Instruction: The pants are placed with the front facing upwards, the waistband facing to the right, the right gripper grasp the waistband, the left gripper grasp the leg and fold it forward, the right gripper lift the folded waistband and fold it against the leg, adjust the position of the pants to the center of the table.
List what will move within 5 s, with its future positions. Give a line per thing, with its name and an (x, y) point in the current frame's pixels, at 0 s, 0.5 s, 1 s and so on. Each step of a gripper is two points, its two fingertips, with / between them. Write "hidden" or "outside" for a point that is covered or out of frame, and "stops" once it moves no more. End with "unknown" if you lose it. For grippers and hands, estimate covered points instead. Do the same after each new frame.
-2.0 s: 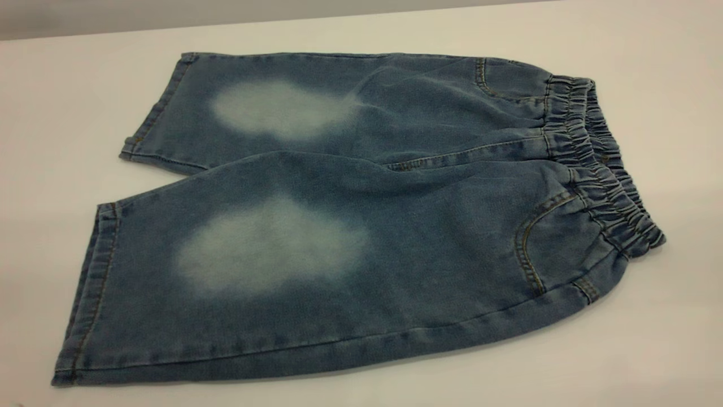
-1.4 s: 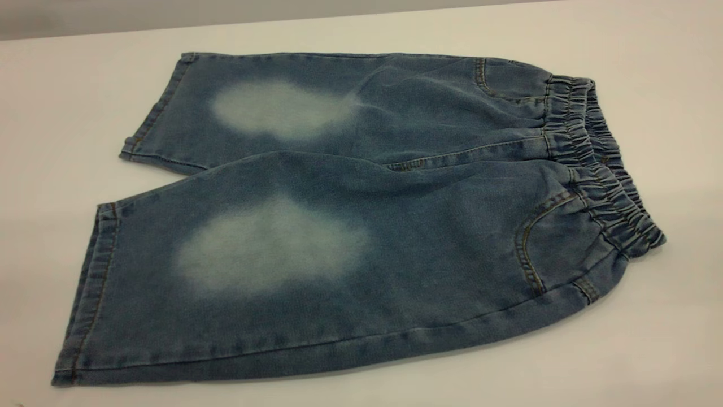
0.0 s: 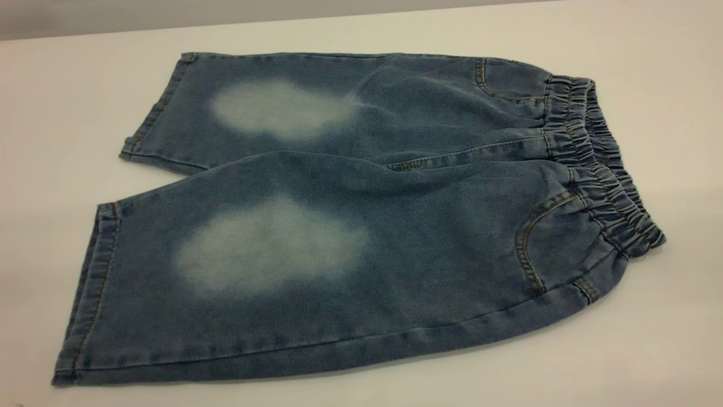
robot's right gripper: outside outside outside outside (608, 55)/(657, 77) (650, 88)/(686, 124) (658, 166)/(694, 202) (642, 212)/(677, 246) (623, 220)/(653, 253) (601, 207)/(624, 249) (600, 201)/(621, 243)

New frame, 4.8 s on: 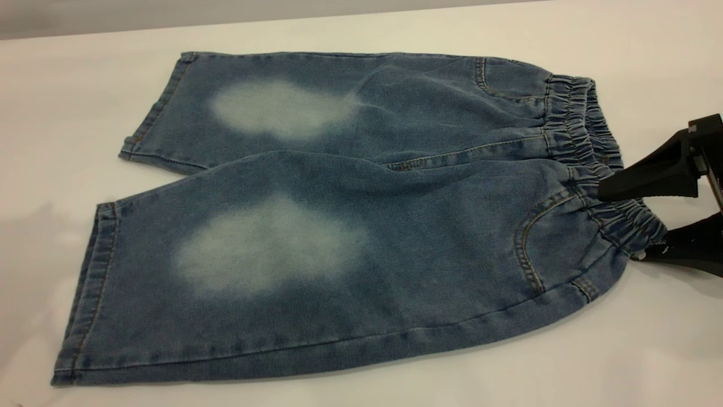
robot's left gripper: outside outside outside outside outside/(16, 220) (5, 283)/(48, 300) (26, 314)/(68, 331) (54, 350)/(93, 372) (57, 353)/(95, 375) (68, 359)/(84, 368) (56, 371)/(68, 379)
robot's right gripper: (599, 204)/(621, 247) (607, 207)/(618, 228) (603, 202)/(604, 205) stops

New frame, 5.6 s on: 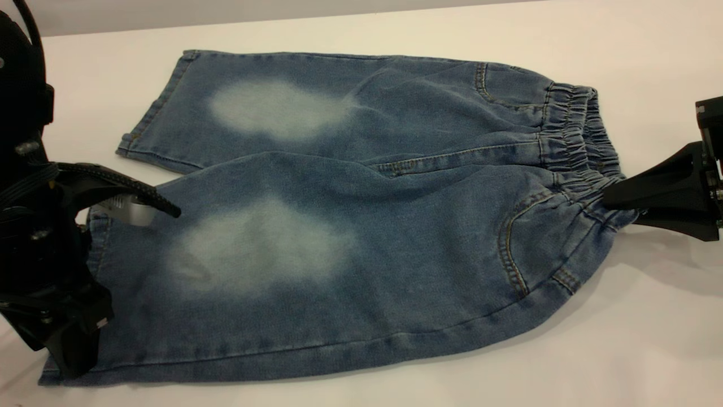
blue denim pants: (338, 214) (337, 215) (336, 218) (342, 213) (353, 196) (391, 147) (383, 92) (387, 82) (392, 77) (396, 75) (398, 79)
robot's left gripper: (49, 346)/(77, 368) (49, 356)/(78, 378) (54, 370)/(65, 378) (99, 298)/(102, 299) (89, 224)/(92, 226) (106, 99)/(110, 100) (144, 23)/(147, 23) (170, 37)/(173, 38) (193, 0)/(196, 1) (209, 12)/(212, 12) (230, 24)/(233, 25)
robot's right gripper: (601, 206)/(602, 209) (601, 206)/(602, 209) (600, 205)/(601, 208) (599, 200)/(600, 203) (605, 170)/(605, 173) (631, 75)/(632, 77) (643, 8)/(644, 11) (661, 15)/(662, 17) (670, 18)/(672, 20) (643, 33)/(645, 35) (621, 33)/(628, 40)

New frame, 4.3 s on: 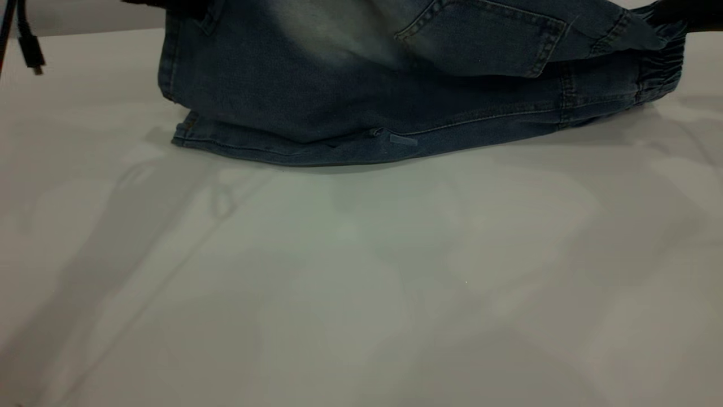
blue denim pants: (395, 74) (397, 78) (399, 82) (398, 86) (396, 90) (393, 94) stops
robot's left gripper: (205, 10)/(208, 10) (224, 18)/(227, 19) (231, 21)/(234, 22) (225, 23)/(239, 26) (213, 5)/(252, 12) outside outside outside outside outside outside
robot's right gripper: (653, 30)/(654, 32) (617, 36)/(619, 38) (622, 28)/(646, 52) (628, 11)/(657, 39) outside/(686, 36) (653, 36)/(674, 76) (643, 66)/(663, 106) (641, 52)/(658, 93) (621, 63)/(641, 102) (608, 70)/(624, 110) (613, 81)/(622, 102)

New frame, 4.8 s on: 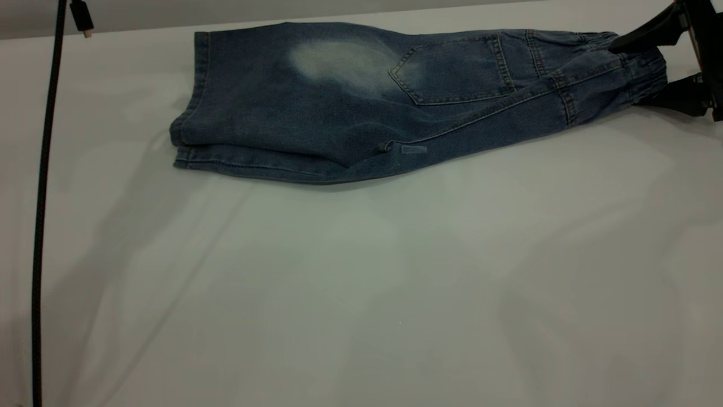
blue denim pants: (393, 96) (390, 96) (386, 95) (384, 93) (381, 91) (360, 87) (345, 87) (344, 87) (343, 87) (341, 88) (330, 88)
robot's left gripper: outside outside outside (380, 58)/(411, 74) (379, 105)/(409, 121) (380, 104)/(410, 120) (373, 91)/(402, 109) (319, 42)/(347, 64) (273, 46)/(304, 62) (273, 83)/(302, 99) (273, 83)/(302, 99)
robot's right gripper: (609, 71)/(624, 105) (610, 83)/(611, 86) (605, 74)/(606, 77) (604, 71)/(605, 74) (605, 48)/(605, 51) outside outside outside outside outside outside

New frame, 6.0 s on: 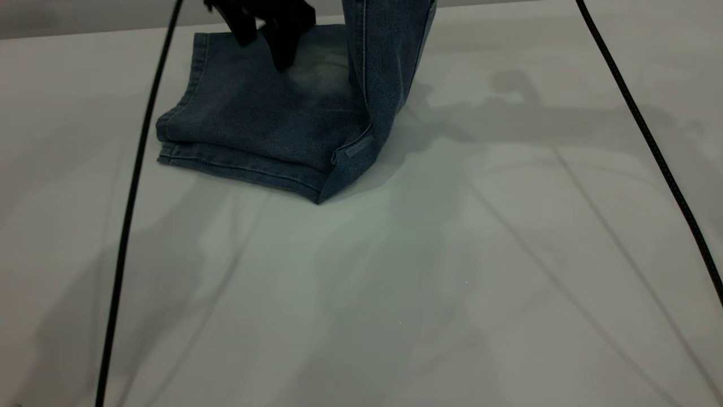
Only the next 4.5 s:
blue denim pants: (305, 87) (303, 88) (299, 96) (297, 105) (292, 108) (286, 110) (277, 114) stops
robot's left gripper: (255, 42)/(285, 61) outside outside outside outside outside outside outside outside outside
robot's right gripper: outside outside outside outside (252, 16)/(254, 18) outside/(253, 14) outside outside outside outside

